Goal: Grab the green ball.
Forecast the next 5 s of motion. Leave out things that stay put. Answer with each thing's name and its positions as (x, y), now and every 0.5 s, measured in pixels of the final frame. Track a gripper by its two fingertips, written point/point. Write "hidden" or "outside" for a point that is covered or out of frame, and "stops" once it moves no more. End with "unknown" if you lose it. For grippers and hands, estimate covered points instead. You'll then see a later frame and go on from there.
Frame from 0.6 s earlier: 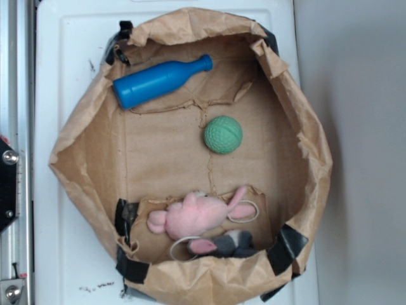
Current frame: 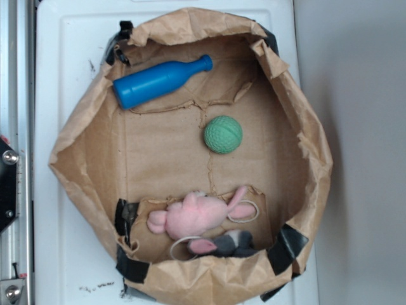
green ball: (223, 135) (223, 135) (223, 135) hidden hidden hidden hidden hidden hidden (245, 136) hidden
black robot gripper: outside outside (164, 206)/(161, 95) (177, 201)/(176, 97) (200, 194)/(200, 100) (222, 192)/(223, 103) (228, 182)/(230, 104) (219, 184)/(219, 102) (211, 181)/(209, 92) (219, 160)/(219, 79) (226, 170)/(225, 81)

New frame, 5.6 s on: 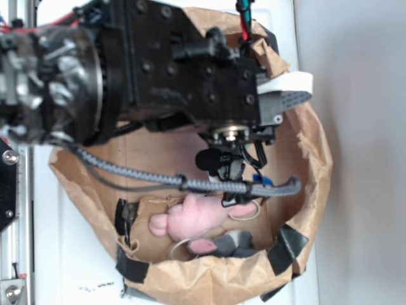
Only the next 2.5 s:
green ball: hidden (219, 132) hidden hidden hidden (201, 149)
pink plush bunny: (200, 216) (200, 216) (199, 217) (197, 220) (194, 225) (194, 225)
black robot gripper: (219, 175)/(216, 81) (233, 176)/(229, 83) (242, 180)/(246, 93) (235, 185)/(244, 100) (219, 189)/(230, 105) (220, 186)/(222, 99)

